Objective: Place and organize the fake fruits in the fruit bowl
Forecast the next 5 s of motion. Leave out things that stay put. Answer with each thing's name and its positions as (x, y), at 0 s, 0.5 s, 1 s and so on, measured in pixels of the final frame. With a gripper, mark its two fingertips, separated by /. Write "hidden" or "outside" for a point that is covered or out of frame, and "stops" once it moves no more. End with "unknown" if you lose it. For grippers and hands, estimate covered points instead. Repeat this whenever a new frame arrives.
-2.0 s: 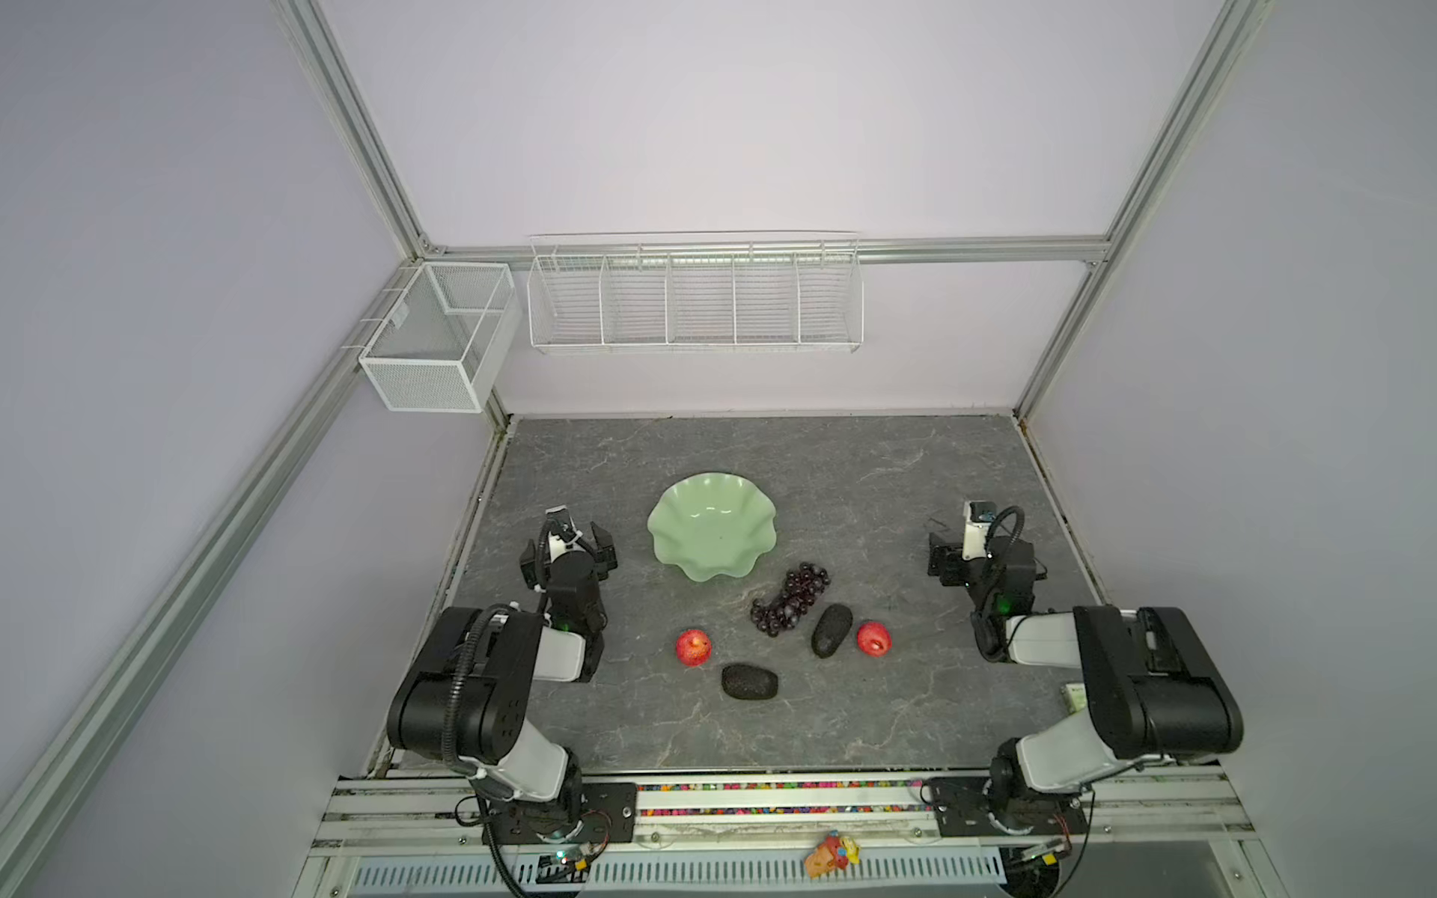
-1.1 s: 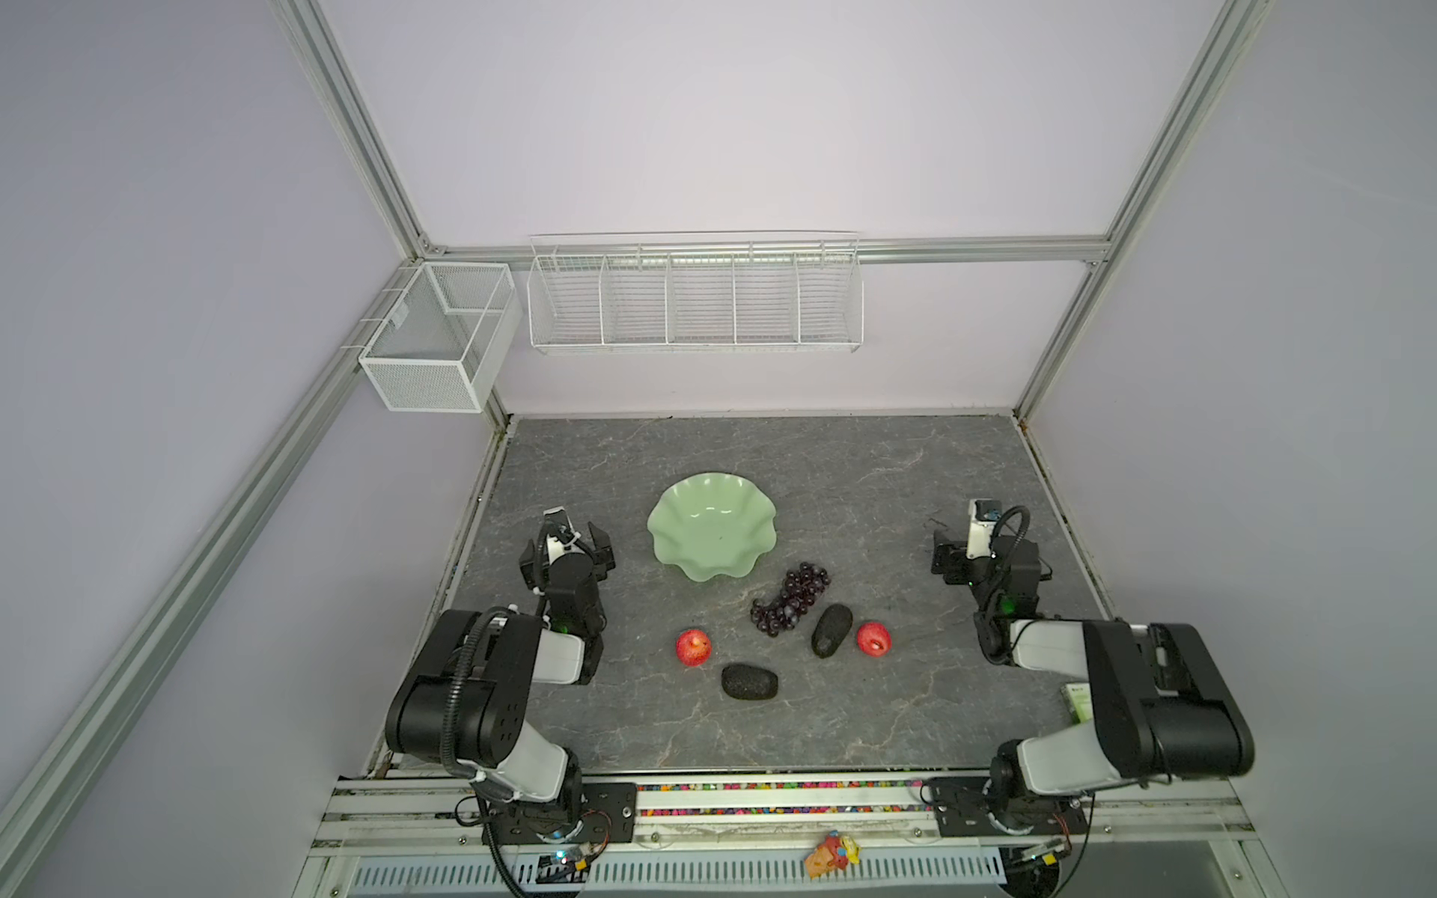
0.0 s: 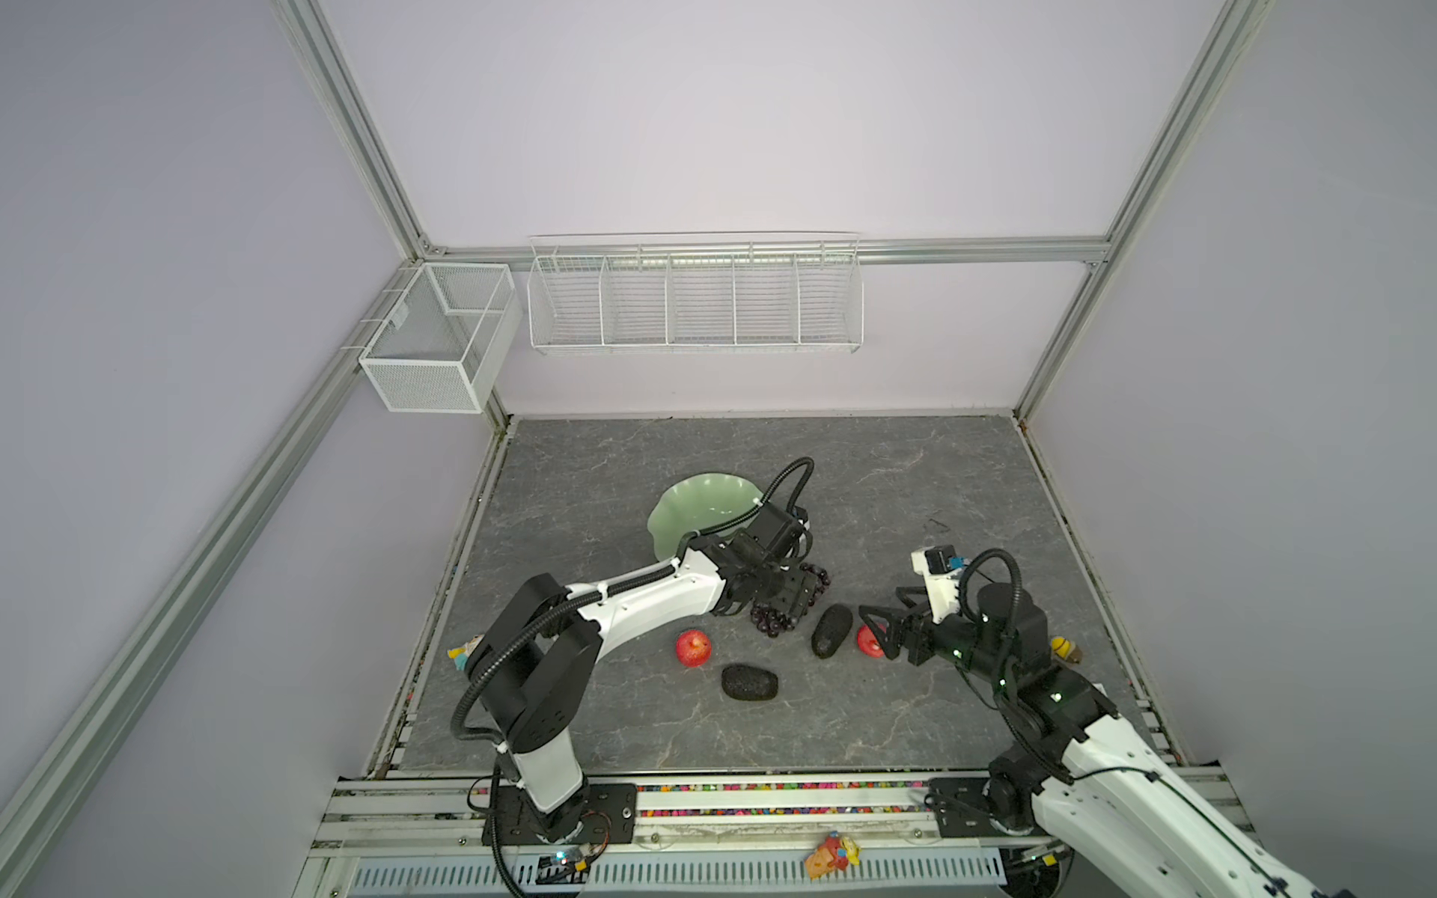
dark purple grape bunch: (788, 597) (788, 597) (788, 595) (794, 545) (734, 515) (719, 525) stops
robot's left gripper: (768, 574)/(809, 594) (777, 585)/(812, 603) (796, 594)/(803, 598) (796, 545)/(801, 547) (730, 500)/(734, 500) (715, 527)/(727, 528) (713, 522)/(736, 524) (708, 512)/(738, 516) (690, 544)/(729, 549) (671, 637)/(713, 641) (677, 643)/(706, 647)
robot's right gripper: (861, 608)/(895, 590) (858, 613)/(891, 595) (857, 613)/(890, 595) (854, 607)/(886, 589) (811, 575)/(839, 552) (798, 577)/(826, 553) (799, 578)/(828, 553) (784, 557)/(819, 539) (794, 592)/(827, 570) (777, 647)/(808, 616) (766, 650)/(798, 618)

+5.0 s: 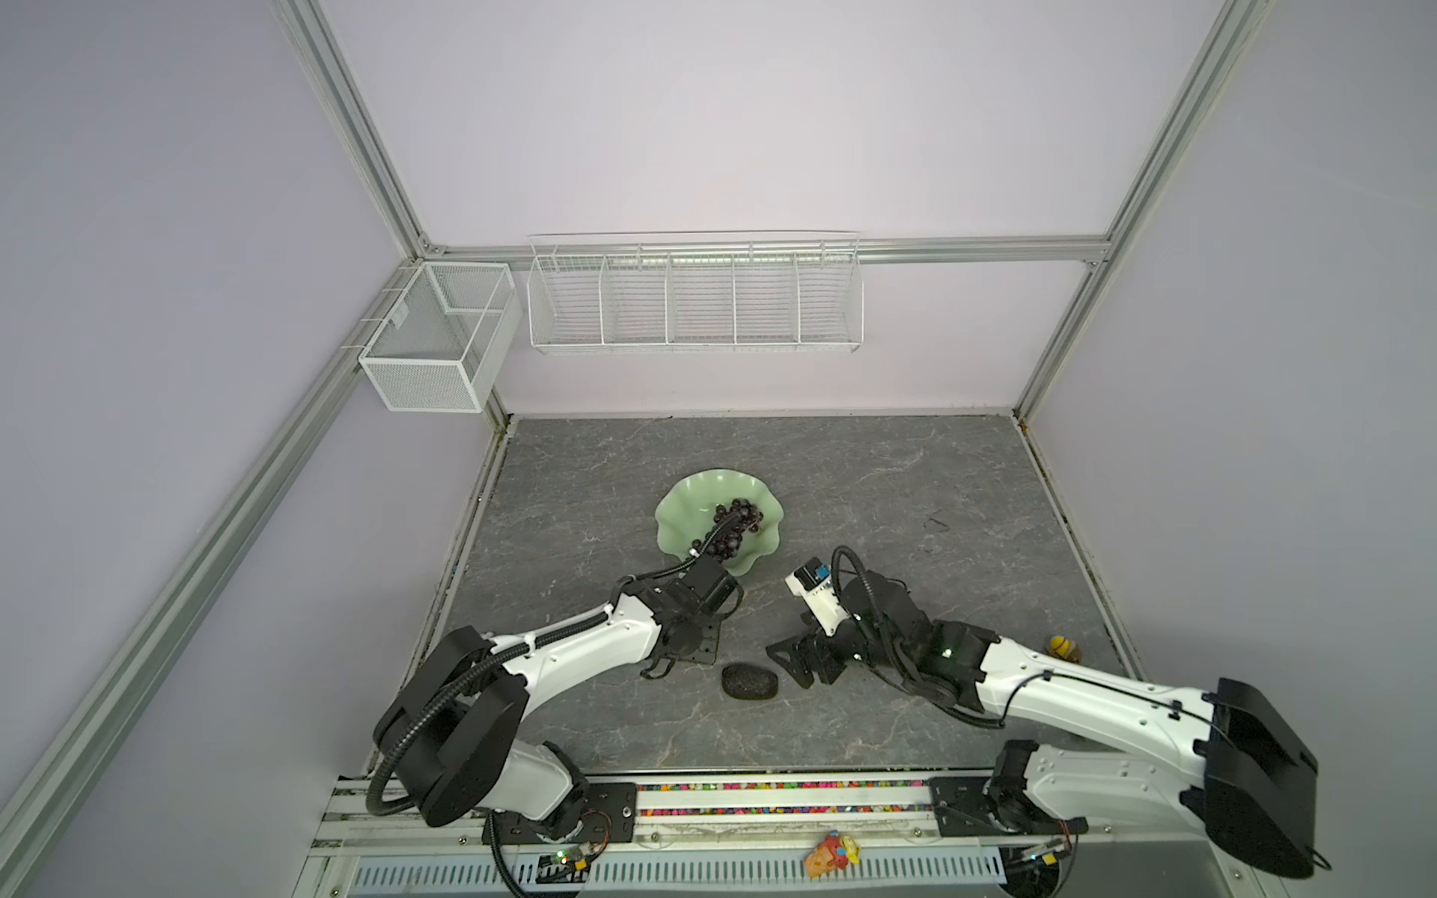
dark avocado: (750, 680) (750, 680) (750, 680) (750, 680) (750, 680) (750, 680) (754, 689) (743, 664) (714, 584) hidden hidden
robot's left gripper: (677, 642)/(706, 645) (667, 525)/(695, 523) (675, 535)/(705, 538) (674, 528)/(710, 533) (703, 599)/(743, 612) (729, 657)/(766, 682) (741, 676)/(776, 707) (755, 658)/(772, 672) (693, 528)/(714, 531) (685, 518)/(706, 519) (676, 520)/(707, 521)
robot's right gripper: (766, 648)/(798, 617) (763, 614)/(798, 589) (764, 613)/(799, 588) (766, 613)/(801, 588) (796, 641)/(831, 618) (817, 651)/(852, 629) (821, 654)/(856, 632) (815, 655)/(848, 631) (765, 639)/(793, 608) stops

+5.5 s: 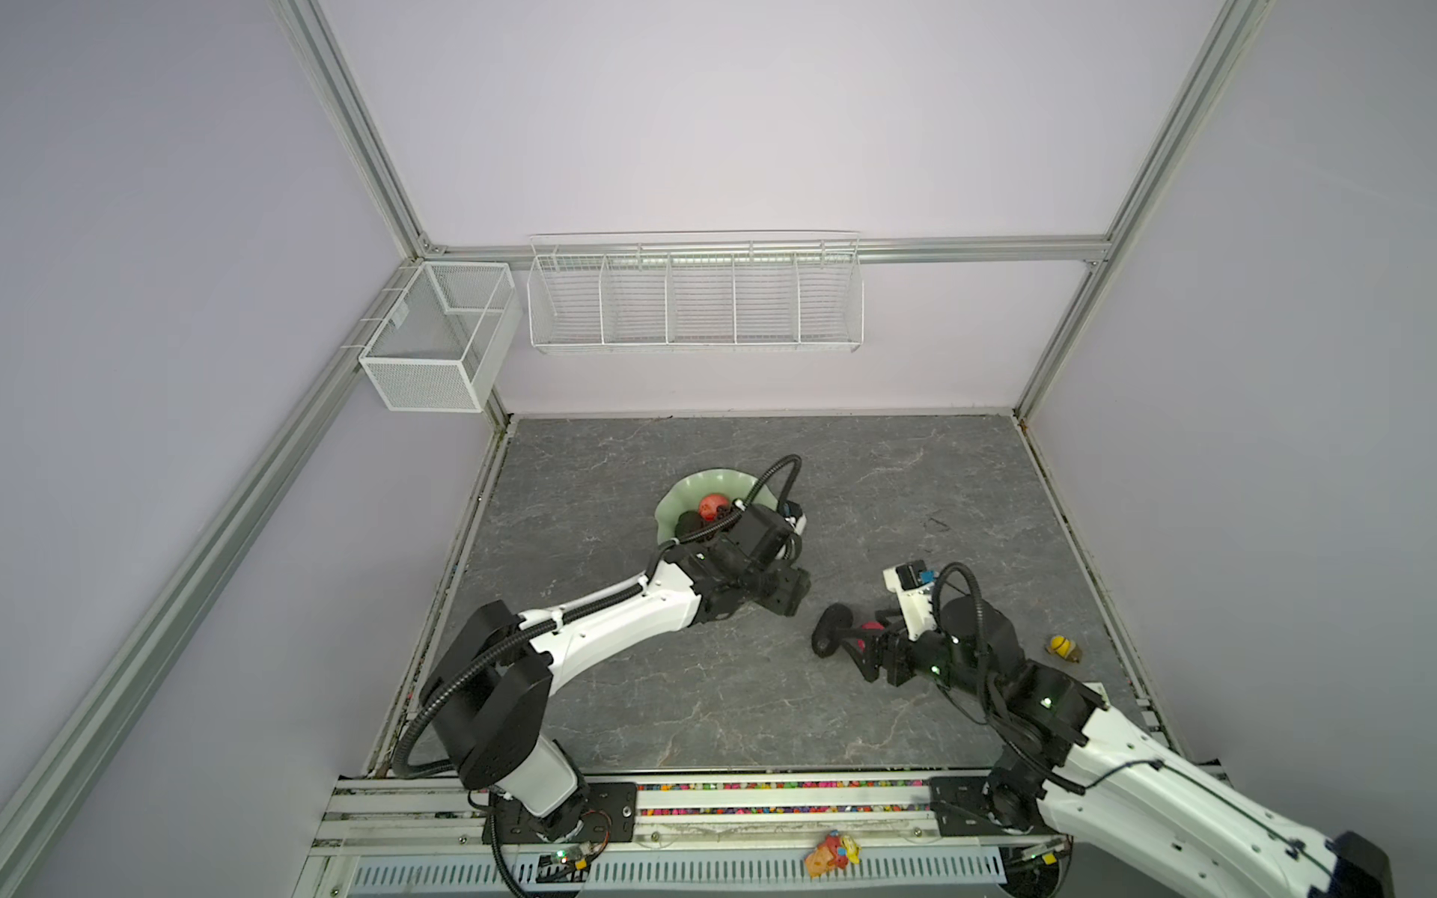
dark avocado: (831, 629) (831, 629) (831, 629) hidden hidden hidden hidden (757, 530) stops
robot's left gripper: (770, 570)/(805, 587) (810, 612)/(844, 635) (816, 616)/(846, 636) (801, 594)/(824, 606) (747, 515)/(770, 521) (743, 523)/(770, 531) (742, 515)/(776, 526) (830, 608)/(866, 629) (853, 625)/(891, 646) stops
robot's right gripper: (838, 632)/(873, 615) (869, 645)/(907, 633) (868, 645)/(907, 634) (854, 637)/(893, 625) (815, 603)/(849, 588) (811, 603)/(844, 588) (818, 602)/(850, 587) (862, 635)/(895, 629) (879, 655)/(915, 652) (883, 657)/(918, 654) (896, 654)/(931, 653)

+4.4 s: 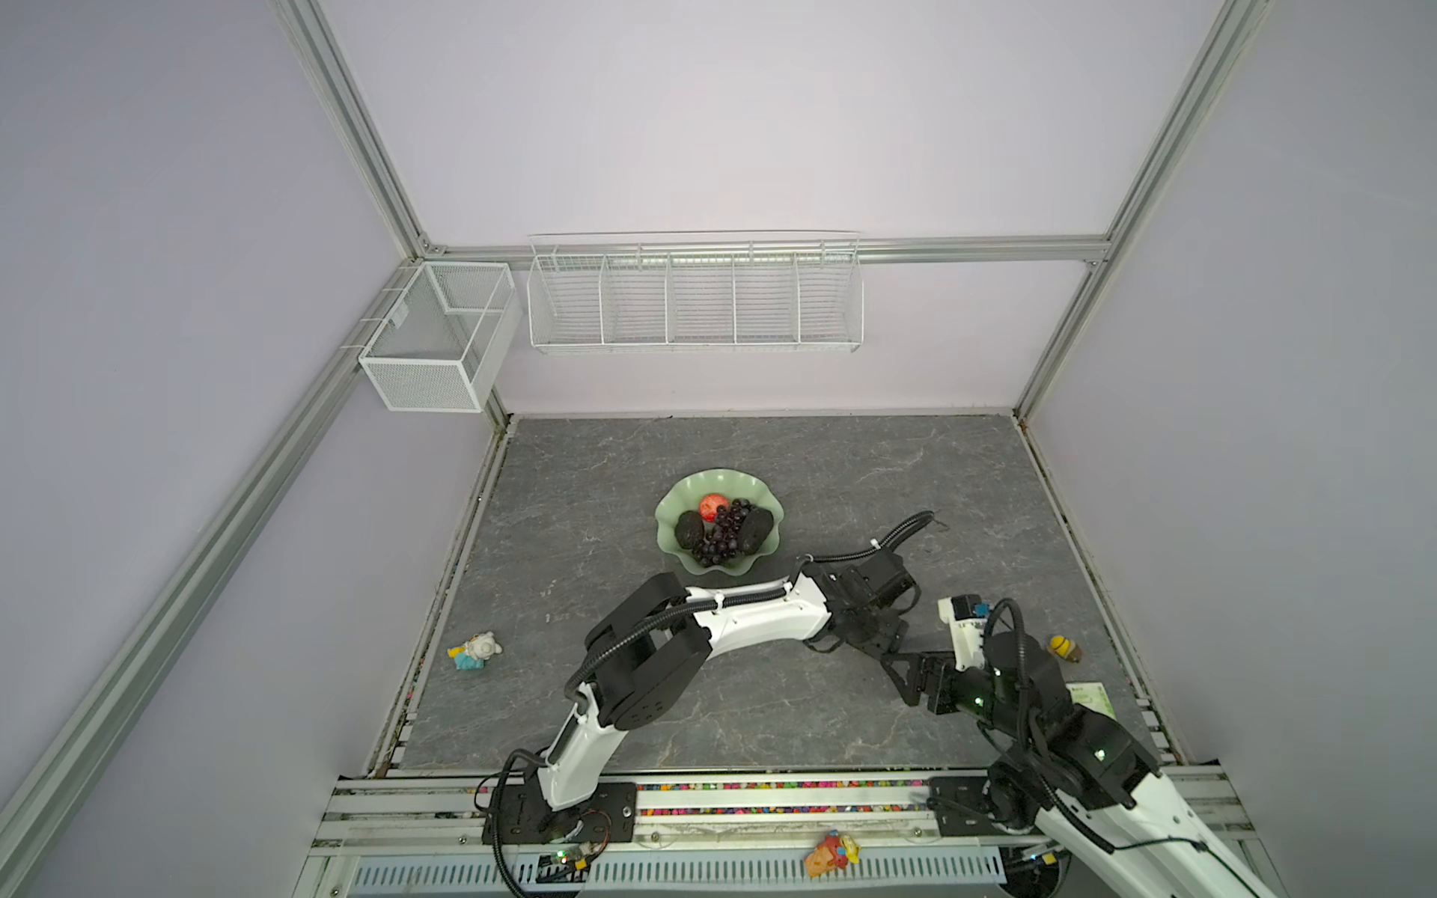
robot's left gripper: (860, 628)/(898, 648) (861, 633)/(898, 652) (863, 629)/(900, 648) (869, 630)/(892, 641) (844, 614)/(866, 623) (790, 552)/(813, 557) (687, 502)/(709, 503) (681, 489)/(702, 491) (673, 487)/(705, 489) (608, 492)/(661, 485) (503, 593)/(563, 567)
robot's right gripper: (882, 658)/(918, 655) (893, 655)/(929, 654) (896, 656)/(932, 657) (893, 653)/(930, 655) (885, 647)/(922, 648) (863, 633)/(900, 629) (804, 598)/(838, 586) (806, 597)/(840, 585) (810, 597)/(844, 583) (855, 560)/(896, 555) (965, 560)/(1018, 574)

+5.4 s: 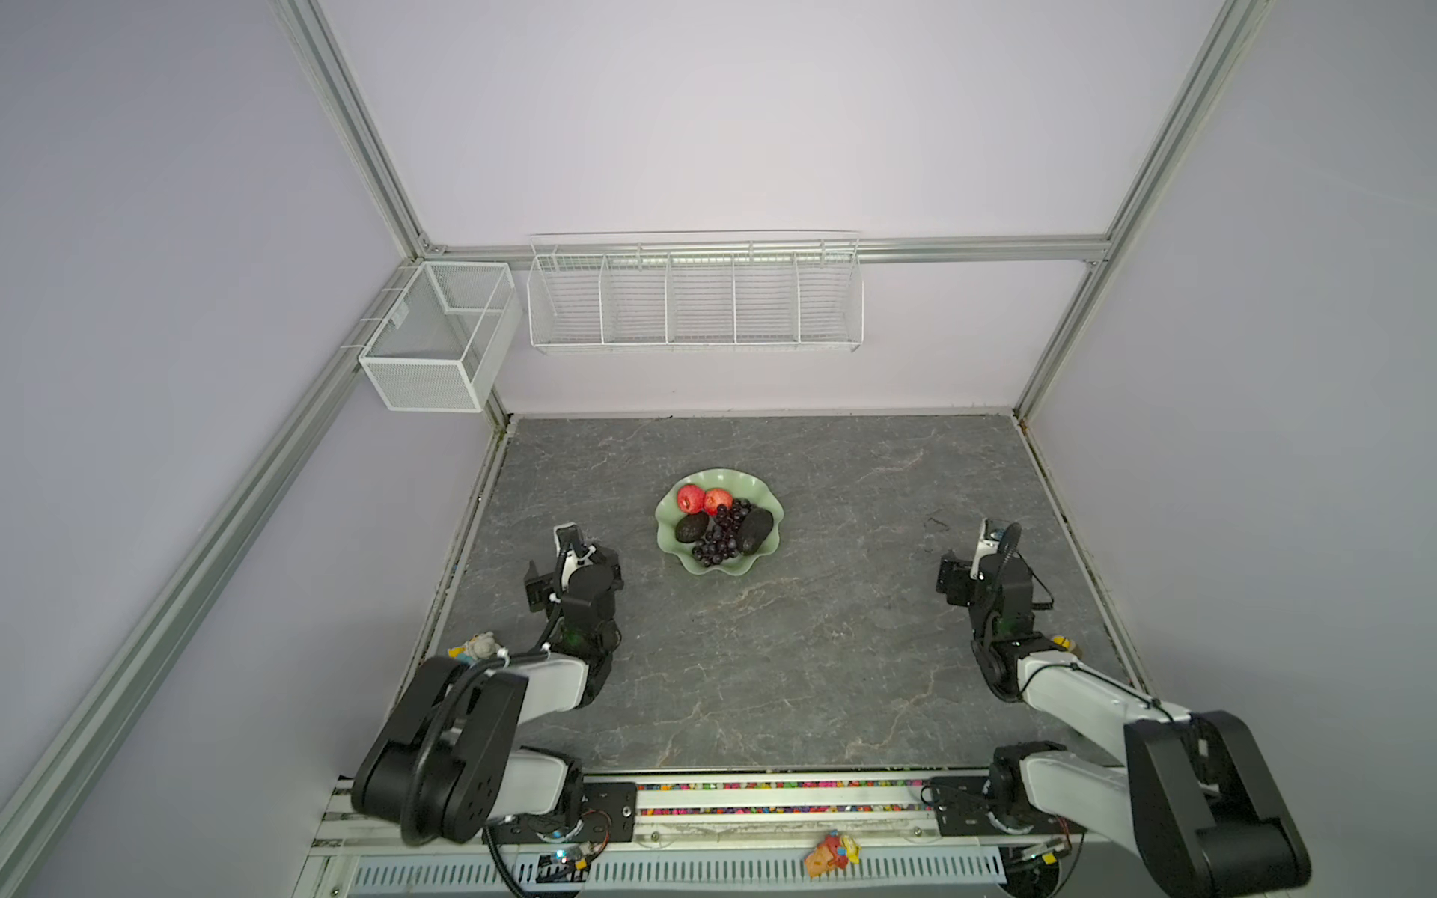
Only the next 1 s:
robot's right gripper: (951, 550)/(1002, 559) (932, 544)/(980, 544) (939, 526)/(986, 528)

